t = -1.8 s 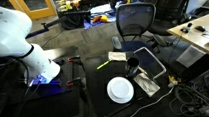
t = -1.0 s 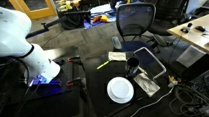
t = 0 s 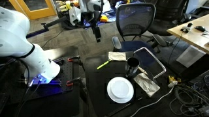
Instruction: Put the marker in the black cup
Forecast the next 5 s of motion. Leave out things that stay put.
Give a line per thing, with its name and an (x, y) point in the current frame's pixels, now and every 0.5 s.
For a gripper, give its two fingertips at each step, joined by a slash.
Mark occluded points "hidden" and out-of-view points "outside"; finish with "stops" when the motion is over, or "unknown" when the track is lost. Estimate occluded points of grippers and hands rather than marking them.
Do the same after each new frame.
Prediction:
gripper: (99, 41)/(95, 34) (101, 48)/(97, 41) (101, 49)/(97, 42) (104, 52)/(99, 45) (108, 57)/(102, 51) (112, 62)/(106, 56) (114, 65)/(108, 59) (113, 66)/(107, 60) (112, 66)/(107, 60) (111, 66)/(105, 60) (108, 64)/(106, 62)

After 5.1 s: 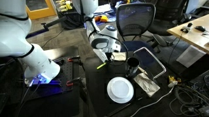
yellow highlighter marker: (104, 64) (107, 57) (110, 51) (114, 46) (117, 41) (121, 39) (129, 39) (136, 39) (137, 39) (137, 42) (139, 45)
gripper: (108, 64)/(106, 62) (109, 58)/(108, 57) (116, 48)/(115, 47) (122, 40)/(120, 39) (122, 39)/(121, 38) (124, 38)/(123, 37) (133, 38)/(132, 37) (141, 37)/(140, 35) (140, 37)/(140, 36) (140, 41)/(140, 40) (140, 44)/(141, 43)

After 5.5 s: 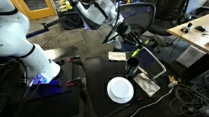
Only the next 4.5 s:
yellow highlighter marker: (140, 48) (140, 53) (138, 57) (138, 58) (137, 59) (136, 60) (135, 64) (134, 67) stops
gripper: (141, 48)/(143, 47) (141, 53)/(142, 52) (140, 56)/(141, 55) (139, 59)/(140, 57) (137, 60)/(139, 58) (136, 60)/(138, 59) (134, 61)/(139, 56) (134, 58)/(142, 52) (137, 49)/(146, 42) (138, 43)/(147, 36)

